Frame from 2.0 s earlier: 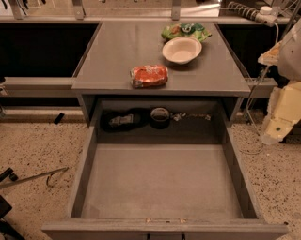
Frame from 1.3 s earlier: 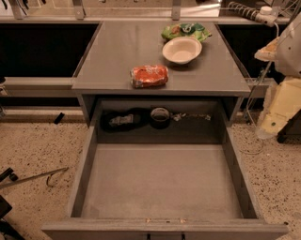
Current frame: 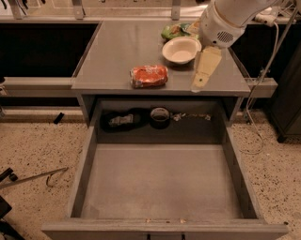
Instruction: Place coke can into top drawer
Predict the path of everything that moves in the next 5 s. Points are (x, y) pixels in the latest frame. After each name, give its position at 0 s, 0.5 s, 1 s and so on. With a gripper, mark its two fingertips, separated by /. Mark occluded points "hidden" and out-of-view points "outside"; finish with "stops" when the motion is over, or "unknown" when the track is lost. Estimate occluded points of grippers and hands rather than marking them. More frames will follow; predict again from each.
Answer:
red coke can: (149, 76) (149, 76) (149, 76) (149, 76) (149, 76) (149, 75) (149, 73) (151, 71) (150, 76) (149, 98) (149, 111)
robot gripper: (195, 90)/(187, 30) (180, 86)/(171, 31) (169, 85)/(162, 34) (160, 86)/(155, 38) (151, 86)/(149, 42) (151, 87)/(149, 50) (148, 82)/(148, 60) (150, 81)/(149, 58) (151, 87)/(148, 62) (152, 111)/(146, 84) (153, 124)/(146, 98)

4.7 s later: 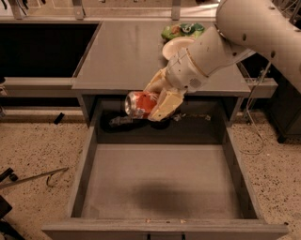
red coke can: (148, 105) (149, 114) (149, 124) (153, 135) (159, 144) (163, 153) (161, 163) (160, 173) (159, 175) (159, 175) (160, 170)
robot gripper: (153, 119)/(145, 91) (153, 127)/(146, 102) (152, 136)/(147, 112) (155, 146)/(151, 123) (161, 156)/(157, 132) (164, 166)/(160, 141) (162, 176)/(159, 152) (161, 185)/(158, 161) (161, 187)/(159, 163) (161, 187)/(159, 162) (160, 182)/(159, 157)

